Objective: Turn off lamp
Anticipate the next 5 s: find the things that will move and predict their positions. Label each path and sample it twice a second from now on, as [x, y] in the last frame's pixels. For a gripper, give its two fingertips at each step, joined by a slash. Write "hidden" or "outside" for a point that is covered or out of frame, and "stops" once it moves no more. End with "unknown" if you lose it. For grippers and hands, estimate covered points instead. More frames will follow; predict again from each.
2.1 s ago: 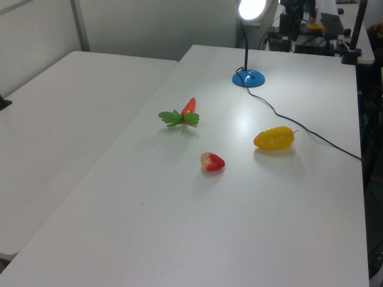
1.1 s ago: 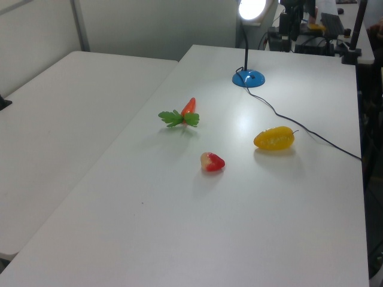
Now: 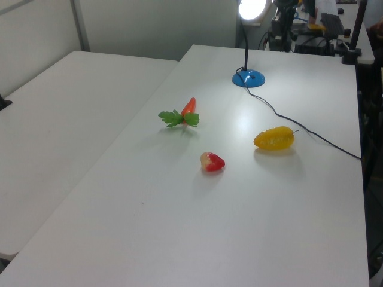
gripper: [282, 42]/[279, 46] [270, 47]/[270, 48] [270, 48]/[270, 48] [268, 53]/[267, 53] [264, 62]/[264, 62] [261, 67]/[261, 67] [257, 71]/[257, 71] [256, 75]/[256, 75] stops

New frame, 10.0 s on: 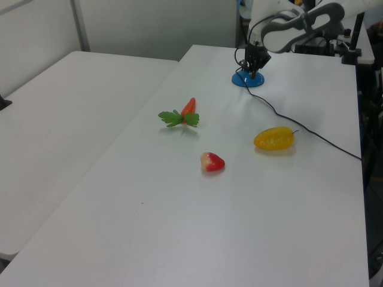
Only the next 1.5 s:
gripper: [252, 77]/[252, 77] [260, 72]/[259, 73] [274, 62]/[267, 67] [282, 53]/[272, 64]

